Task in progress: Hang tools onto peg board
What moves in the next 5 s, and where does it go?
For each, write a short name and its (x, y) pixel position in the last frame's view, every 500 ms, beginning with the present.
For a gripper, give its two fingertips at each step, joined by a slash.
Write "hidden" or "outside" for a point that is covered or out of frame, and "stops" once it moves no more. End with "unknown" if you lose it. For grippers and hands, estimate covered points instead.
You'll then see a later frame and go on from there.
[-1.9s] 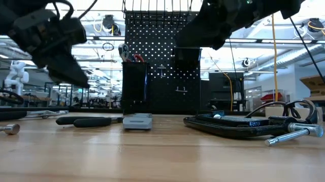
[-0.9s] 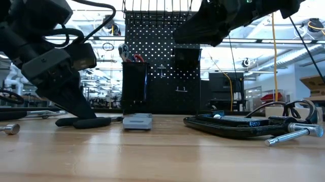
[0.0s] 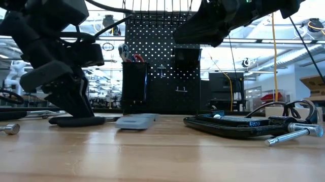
black-handled needle-nose pliers: (85, 121) (87, 120) (102, 78) (110, 59) (117, 48) (113, 61) (126, 44) (138, 28) (151, 11) stops
robot's left gripper: (87, 129)/(84, 132) (89, 123)/(89, 123) (101, 81)/(101, 81) (102, 68)/(102, 68) (118, 59)/(118, 59) (119, 73)/(119, 73) (117, 74)/(117, 72) (115, 58)/(110, 51) (123, 17)/(119, 9) (136, 0)/outside outside
robot's right gripper: (173, 36)/(175, 41) (170, 28)/(173, 35) (171, 15)/(172, 29) (176, 23)/(172, 25) (171, 38)/(167, 32) (137, 76)/(135, 67) (136, 72)/(136, 72) (157, 75)/(157, 75) (149, 21)/(149, 22) (150, 6)/(150, 7) (149, 8)/(149, 10)

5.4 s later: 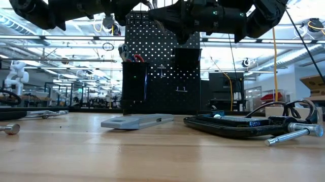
black-handled needle-nose pliers: (151, 8) (151, 8) (151, 9) (143, 13) (130, 19) (123, 28) (121, 37) (122, 47) (124, 55) (129, 68) (130, 73)
robot's left gripper: outside outside outside outside (131, 12)/(131, 12) (122, 21)/(122, 20) (114, 23)/(114, 23) (127, 43)/(127, 43) (133, 54)/(134, 53) (133, 47)/(133, 43) (116, 42)/(117, 38)
robot's right gripper: (149, 14)/(149, 15) (149, 15)/(149, 16) (149, 15)/(149, 19) (159, 21)/(161, 27) (159, 28)/(161, 33) (161, 35)/(162, 39) (161, 35)/(163, 40) (160, 33)/(162, 38) (161, 34)/(162, 39) (161, 35)/(163, 40) (162, 37)/(163, 42)

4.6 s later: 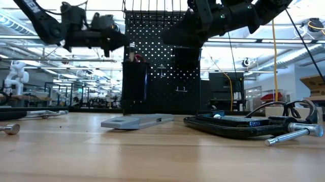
robot's left gripper: (130, 42)/(130, 38) (111, 46)/(112, 42) (100, 44)/(99, 39) (92, 64)/(92, 59) (69, 92)/(72, 88) (48, 92)/(51, 90) (46, 85)/(48, 85) (46, 88)/(47, 88) (33, 97)/(37, 100) (27, 124)/(31, 127) (28, 124)/(30, 126)
robot's right gripper: (161, 37)/(163, 42) (162, 37)/(163, 42) (161, 36)/(163, 41) (162, 36)/(163, 42) (162, 38)/(164, 43) (162, 37)/(164, 43) (162, 39)/(164, 44) (162, 40)/(164, 45) (162, 40)/(164, 45) (156, 54)/(158, 58) (152, 54)/(155, 58)

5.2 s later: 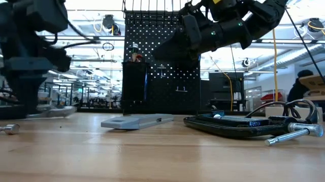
long groove-joint pliers: (32, 112) (66, 82) (102, 30) (127, 7) (143, 2) (151, 7) (156, 14) (162, 26) (163, 27) (156, 14) (151, 13)
robot's left gripper: (33, 118)/(33, 119) (67, 88)/(67, 88) (107, 14)/(107, 14) outside outside outside outside outside outside (144, 4)/outside outside
robot's right gripper: (152, 53)/(154, 57) (157, 14)/(158, 23) (157, 10)/(158, 20) outside outside outside outside outside outside outside outside

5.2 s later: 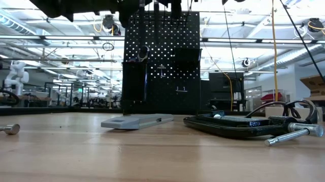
long groove-joint pliers: (149, 14) (150, 14) (149, 13) (147, 13) (139, 25) (136, 31) (134, 36) (133, 42) (134, 51) (133, 55) (132, 58)
robot's left gripper: outside (161, 1)/outside outside outside (144, 10)/(144, 10) (134, 16)/(134, 16) (136, 16)/(136, 16) (138, 31)/(138, 31) (138, 42)/(138, 41) (136, 46)/(138, 43) (137, 52)/(138, 49)
robot's right gripper: outside outside outside outside outside (192, 6)/(194, 18) (191, 4)/(194, 17) stops

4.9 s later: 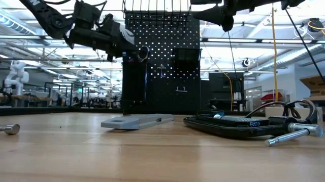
robot's left gripper: (137, 52)/(138, 49) (130, 46)/(132, 43) (131, 41)/(131, 40) (129, 30)/(129, 30) (132, 42)/(132, 42) (129, 36)/(129, 36) (128, 34)/(128, 34) (128, 37)/(128, 37) stops
robot's right gripper: (190, 3)/(193, 16) (190, 3)/(193, 16) (190, 3)/(193, 16) (190, 3)/(193, 16) (190, 2)/(193, 15) (190, 3)/(193, 16) (191, 4)/(193, 16) (189, 0)/(191, 13) (149, 30)/(149, 30) (139, 48)/(143, 48) (145, 56)/(145, 56)

